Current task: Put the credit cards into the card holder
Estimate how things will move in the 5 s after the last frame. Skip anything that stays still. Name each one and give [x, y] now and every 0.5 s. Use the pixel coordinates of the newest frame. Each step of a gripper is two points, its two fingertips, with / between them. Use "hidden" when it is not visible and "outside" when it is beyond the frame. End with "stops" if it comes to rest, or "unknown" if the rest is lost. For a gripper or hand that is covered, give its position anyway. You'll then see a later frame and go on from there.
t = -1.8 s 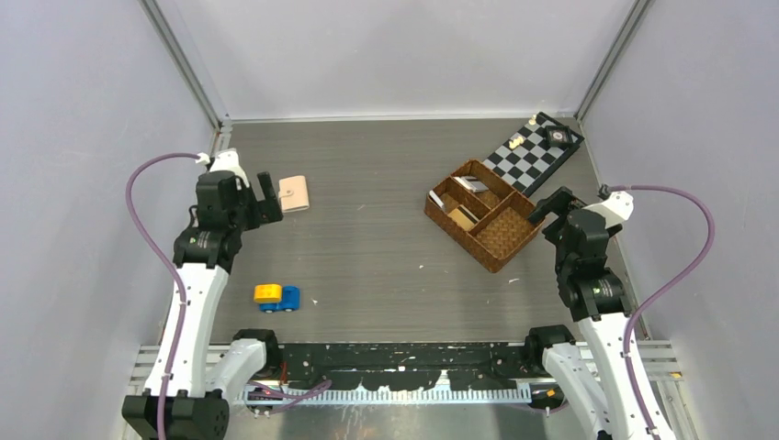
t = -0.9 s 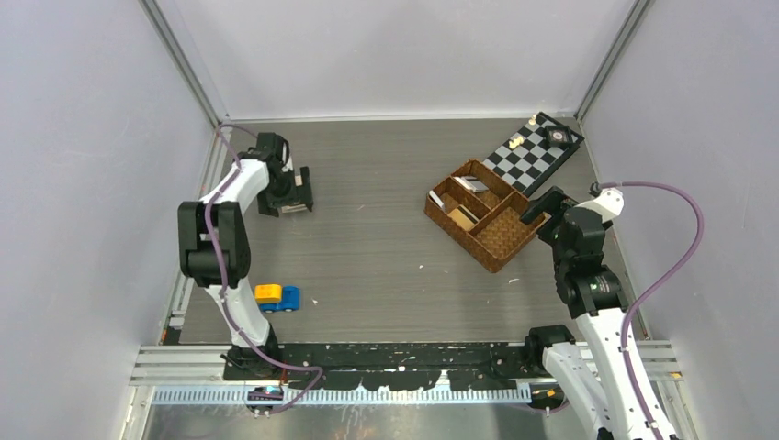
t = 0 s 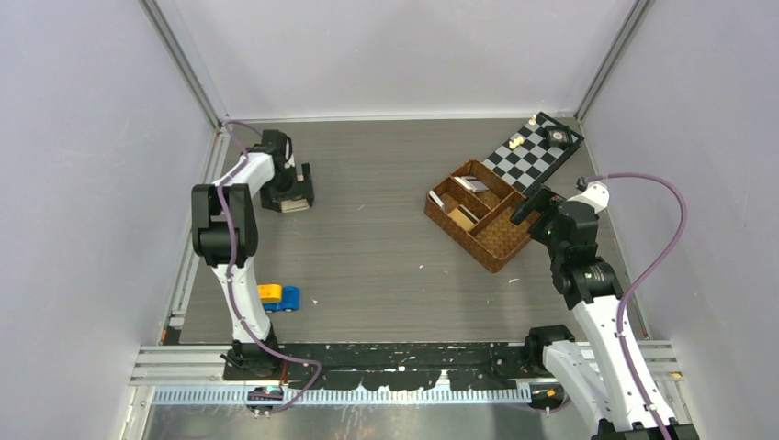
tan card holder with blue sleeves: [293, 194] [308, 213] [322, 236] [343, 266] [349, 274] stops
robot's left gripper: [280, 209]/[311, 203] [285, 203]/[308, 201] [313, 239]/[334, 240] [328, 280]/[361, 285] [338, 266]/[359, 272] [345, 265]/[359, 270] [345, 262]/[360, 267] [342, 260]/[356, 264] [339, 269]/[352, 273] [340, 269]/[352, 272] [342, 263]/[355, 266]
robot's right gripper: [519, 205]/[551, 222] [516, 206]/[547, 222] [510, 207]/[542, 223] [495, 212]/[525, 224] [470, 222]/[495, 229] [459, 228]/[484, 233] [460, 228]/[486, 233] [461, 229]/[486, 234] stops

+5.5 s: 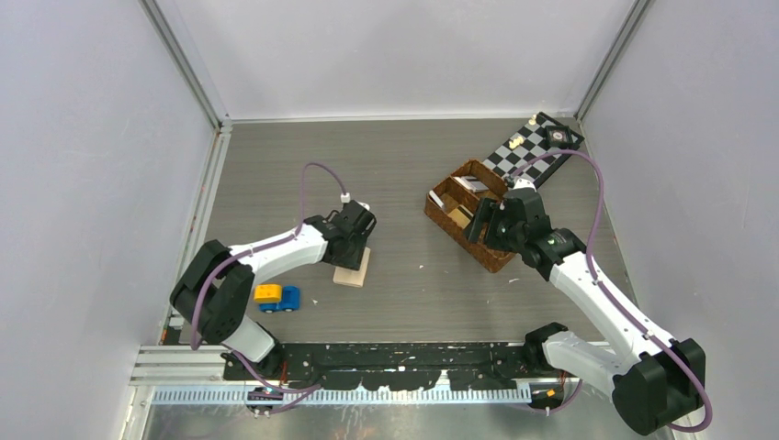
tan card holder with blue sleeves: [352, 266] [352, 266] [352, 266] [350, 268] [348, 271] [348, 270] [353, 267] [360, 265] [369, 265] stops
robot's right gripper: [465, 232]/[490, 238] [465, 232]/[490, 237] [457, 234]/[480, 237] [414, 250]/[432, 250] [371, 263]/[388, 264] [352, 267]/[370, 269] [355, 265]/[355, 265] [367, 263]/[367, 263] [374, 264]/[374, 264] stops

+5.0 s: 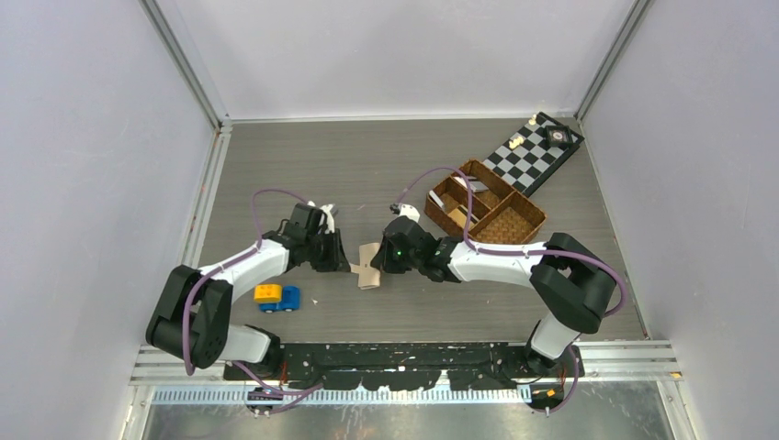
robot's right gripper: [374, 264]/[375, 264] [374, 264]/[375, 264] [380, 258]/[401, 257] [373, 265]/[394, 264] [368, 270]/[390, 268] [370, 274]/[392, 271] [376, 274]/[400, 270] [401, 264]/[429, 260] [381, 259]/[403, 256] [369, 278]/[386, 275] [365, 277]/[381, 273]

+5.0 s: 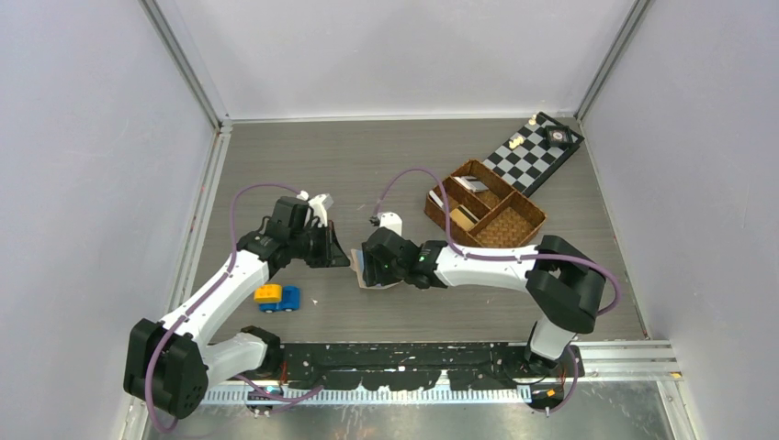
robot's left gripper: [348, 262]/[348, 262] [348, 262]/[348, 262] [348, 262]/[349, 262] [348, 262]/[349, 262] [348, 262]/[349, 262] [345, 262]/[346, 262] [338, 261]/[339, 261] stops
robot's right gripper: [365, 277]/[381, 273] [364, 278]/[382, 274] [361, 278]/[381, 274] [358, 277]/[381, 274] [355, 275]/[378, 272] [360, 276]/[380, 273] [373, 276]/[392, 274] [376, 272]/[393, 271] [384, 261]/[400, 260] [374, 267]/[392, 265] [357, 269]/[374, 266]

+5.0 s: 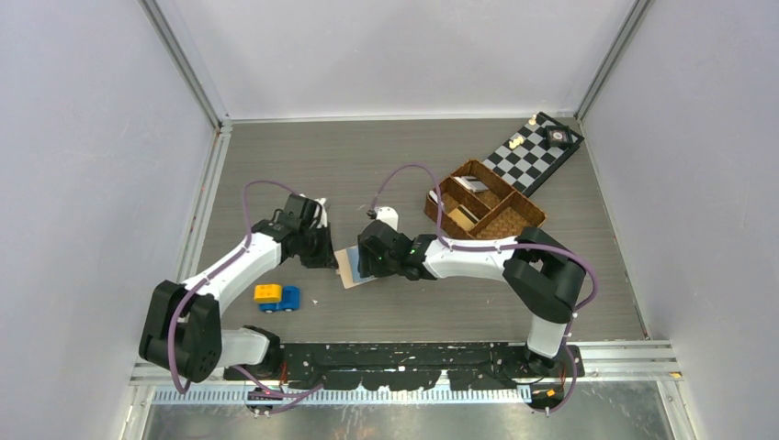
robot's left gripper: [336, 265]/[336, 265] [328, 252]/[332, 252] [312, 234]/[338, 231] [312, 216]/[344, 218] [302, 229]/[335, 234] stops
robot's right gripper: [360, 269]/[377, 266] [342, 270]/[358, 266] [361, 250]/[386, 242] [423, 215]/[455, 206] [425, 205]/[452, 192] [418, 211]/[439, 198] [417, 214]/[435, 203] [417, 211]/[433, 201] [421, 210]/[432, 204] [423, 209]/[431, 204] [424, 204]/[430, 201]

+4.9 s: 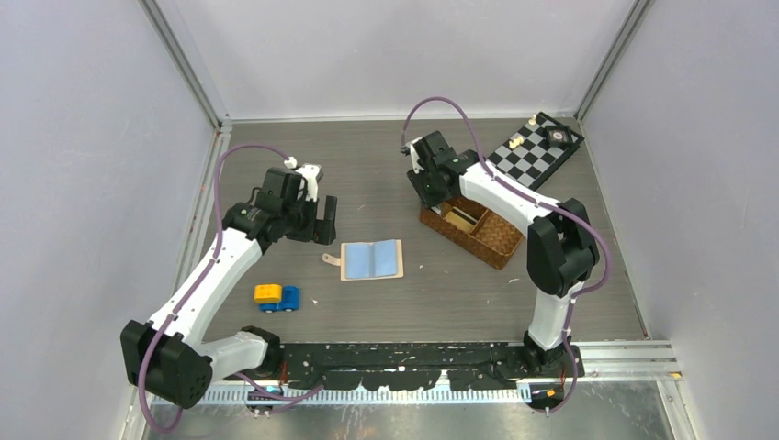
black credit card: [435, 207] [429, 208] [424, 209] [415, 218] [393, 259] [391, 262] [387, 248] [387, 241] [388, 236] [389, 234] [386, 253]
robot's left gripper: [302, 229]/[335, 235] [302, 229]/[335, 235] [304, 229]/[336, 235] [343, 234]/[364, 247] [376, 258]/[382, 271] [388, 272]/[388, 272] [383, 258]/[383, 259] [382, 254]/[382, 254] [381, 249]/[381, 249] [350, 238]/[372, 244] [324, 258]/[351, 256]
robot's right gripper: [424, 206]/[431, 201] [428, 201]/[430, 200] [435, 182]/[436, 181] [415, 212]/[415, 212] [394, 248]/[394, 248] [390, 252]/[395, 246] [391, 238]/[404, 231] [383, 239]/[389, 236] [383, 246]/[386, 245] [392, 242]/[392, 242] [387, 261]/[387, 261]

